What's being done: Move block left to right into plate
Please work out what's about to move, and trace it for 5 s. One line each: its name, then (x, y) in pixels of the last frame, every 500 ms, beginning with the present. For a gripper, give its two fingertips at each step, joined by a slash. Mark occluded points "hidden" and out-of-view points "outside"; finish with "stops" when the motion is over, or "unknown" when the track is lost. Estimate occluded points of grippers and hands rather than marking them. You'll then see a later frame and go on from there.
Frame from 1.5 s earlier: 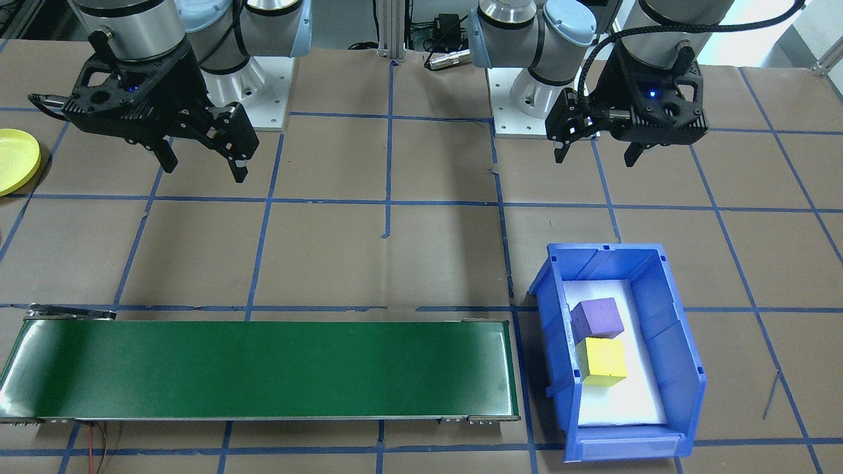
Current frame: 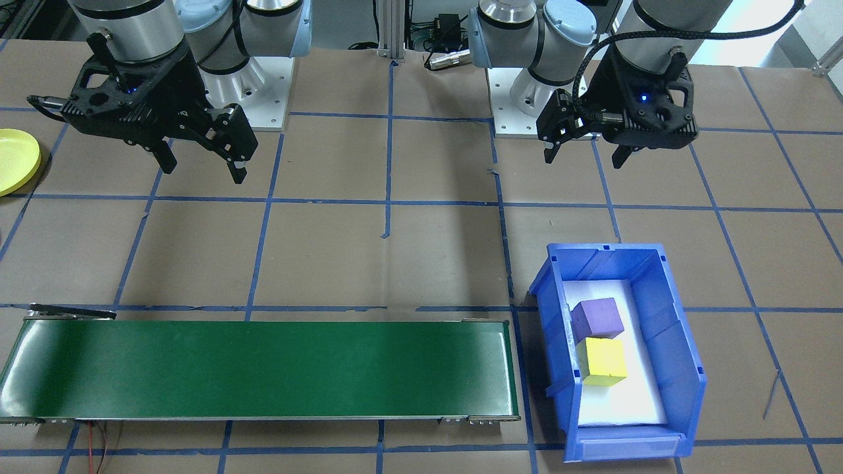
right gripper: (548, 162)/(616, 167) (564, 226)/(629, 232) (580, 287)/(640, 293) (585, 302)/(632, 309) (588, 313)/(625, 319) stops

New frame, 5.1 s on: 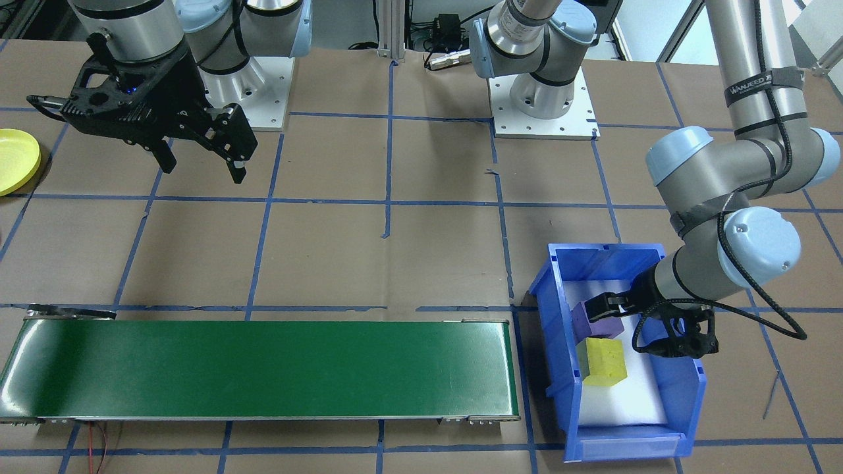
purple block: (597, 319) (597, 319) (597, 319) (597, 319) (597, 319) (597, 319) (600, 319) (625, 298) (606, 295) (542, 314) (510, 330)
right gripper: (590, 317)/(622, 323) (589, 317)/(621, 323) (588, 316)/(619, 323) (588, 318)/(620, 323) (583, 319)/(616, 322) (579, 318)/(612, 321) (588, 314)/(616, 319) (610, 289)/(640, 294) (588, 283)/(621, 288) (522, 299)/(556, 304) (491, 315)/(525, 321)

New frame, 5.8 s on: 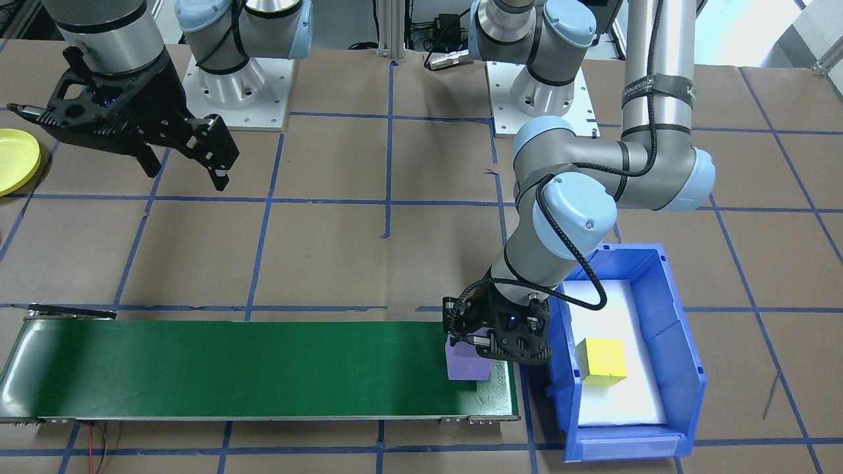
purple block: (469, 357) (459, 357) (441, 357) (421, 357) (399, 357) (379, 357) (358, 357) (338, 357) (317, 357) (297, 357) (277, 357)
yellow block: (602, 361) (602, 361) (602, 361) (602, 361) (602, 361) (602, 361) (602, 361) (603, 361) (605, 362) (605, 362) (584, 345)
left gripper: (153, 175)/(221, 188) (153, 175)/(221, 188) (153, 175)/(221, 188) (153, 175)/(221, 188) (153, 175)/(221, 188) (153, 175)/(221, 188) (153, 175)/(221, 188) (155, 204)/(225, 211) (160, 251)/(230, 249) (165, 294)/(235, 285) (183, 309)/(236, 304)
right gripper: (452, 342)/(485, 349) (439, 330)/(480, 341) (496, 319)/(545, 327) (562, 318)/(615, 324) (619, 348)/(662, 356) (605, 355)/(643, 361) (590, 362)/(625, 366) (587, 364)/(619, 367) (591, 363)/(620, 366) (592, 360)/(620, 364) (571, 342)/(601, 346)

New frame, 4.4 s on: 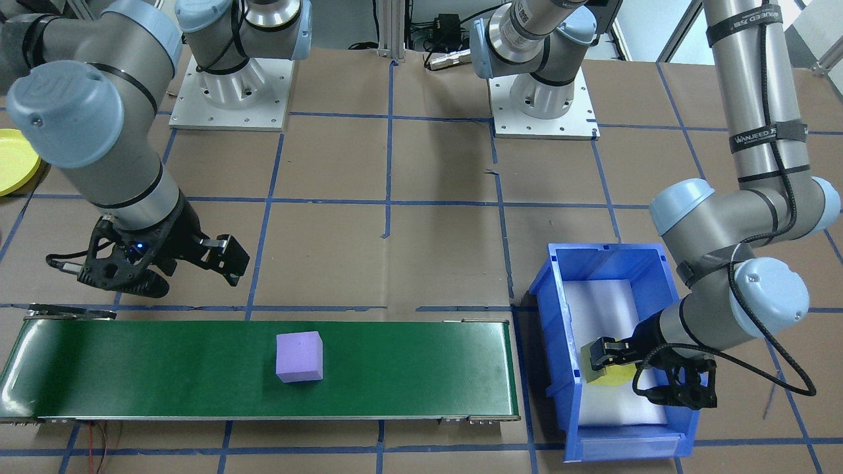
purple block: (299, 357) (279, 357) (259, 357) (240, 357) (182, 355) (123, 352) (74, 350) hidden hidden hidden hidden
yellow block: (607, 363) (586, 347) (565, 331) (544, 314) (514, 329) (484, 346) (455, 359) (436, 358) (414, 358) (392, 358) (370, 358)
left gripper: (163, 292)/(234, 283) (181, 307)/(236, 302) (200, 322)/(237, 321) (218, 336)/(238, 340) (167, 338)/(190, 343) (112, 340)/(138, 345) (66, 341)/(95, 346) outside outside outside outside
right gripper: (594, 362)/(622, 366) (573, 344)/(603, 348) (552, 326)/(584, 330) (531, 308)/(565, 312) (499, 321)/(533, 326) (467, 336)/(501, 342) (446, 338)/(482, 344) (484, 270)/(532, 277) (515, 226)/(574, 231) (547, 183)/(616, 186) (562, 162)/(635, 165)

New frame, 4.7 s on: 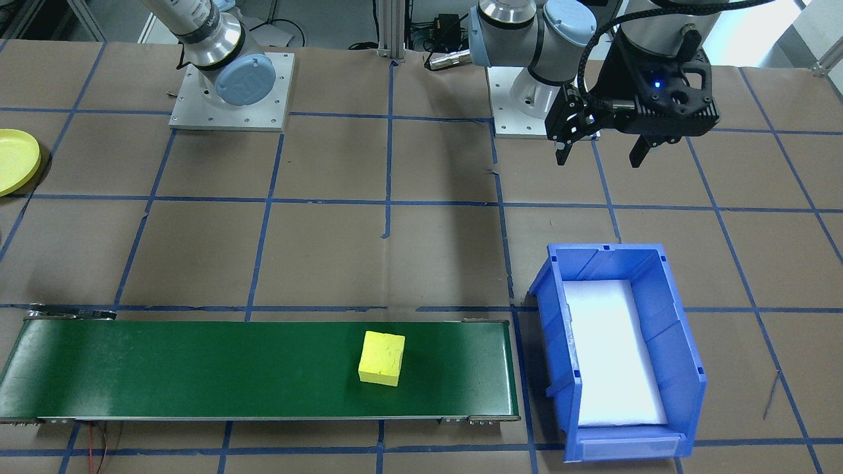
yellow block: (382, 358) (361, 358) (339, 358) (317, 358) (297, 359) (278, 359) (209, 345) hidden hidden hidden hidden
left gripper: outside outside (70, 259)/(96, 271) (194, 325)/(218, 336) (273, 364)/(296, 375) (279, 361)/(304, 373) (211, 342)/(233, 353) outside outside outside outside

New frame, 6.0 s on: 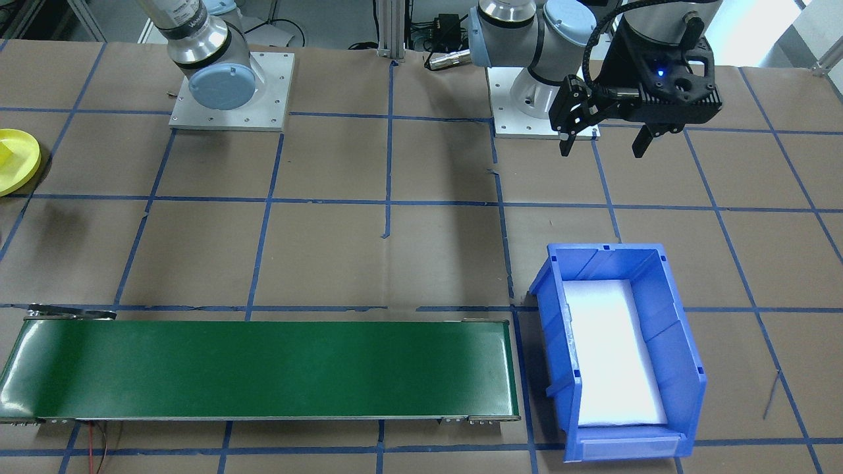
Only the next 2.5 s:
left gripper: outside outside (161, 167)/(229, 183) (165, 167)/(234, 182) (174, 167)/(244, 181) (183, 167)/(254, 180)

